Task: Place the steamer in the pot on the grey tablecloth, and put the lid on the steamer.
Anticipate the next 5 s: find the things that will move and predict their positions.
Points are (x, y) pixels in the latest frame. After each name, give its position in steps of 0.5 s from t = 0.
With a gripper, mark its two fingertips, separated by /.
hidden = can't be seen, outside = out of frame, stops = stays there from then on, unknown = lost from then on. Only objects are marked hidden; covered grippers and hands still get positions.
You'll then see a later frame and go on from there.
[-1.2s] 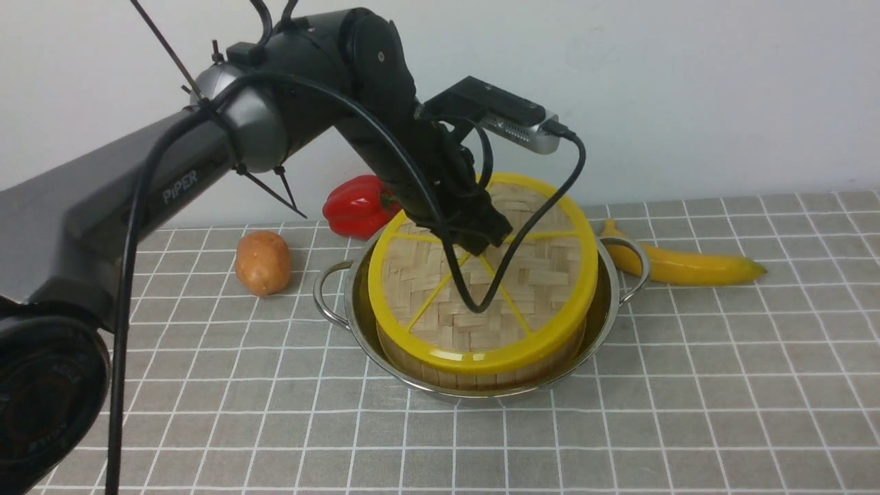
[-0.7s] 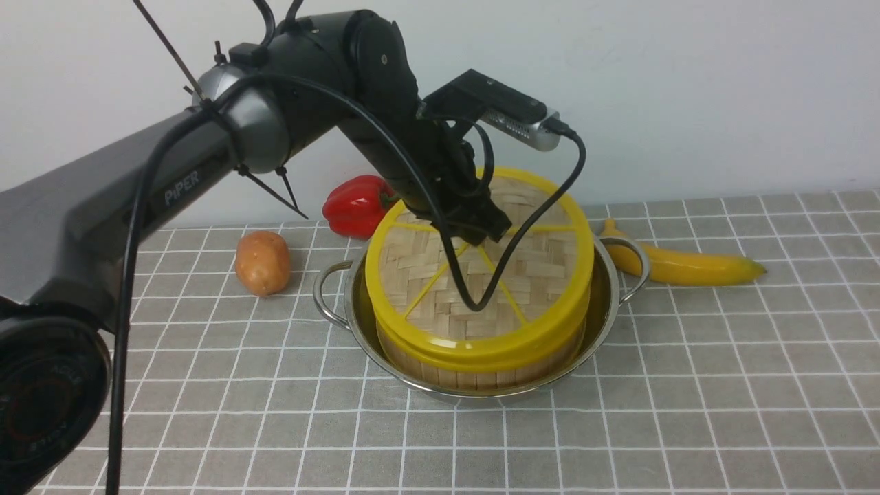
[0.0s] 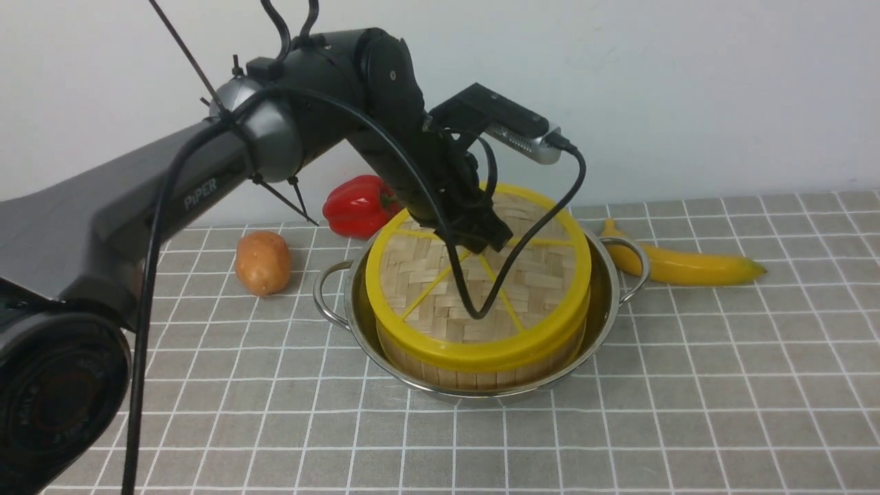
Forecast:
robot's left gripper: (475, 237)/(483, 243) (477, 237)/(485, 243) (481, 236)/(488, 243) (485, 245)/(493, 252) (479, 234)/(504, 257) (433, 54)/(491, 94) outside/(468, 3) (48, 103)/(80, 112) (58, 454)/(88, 458) outside outside

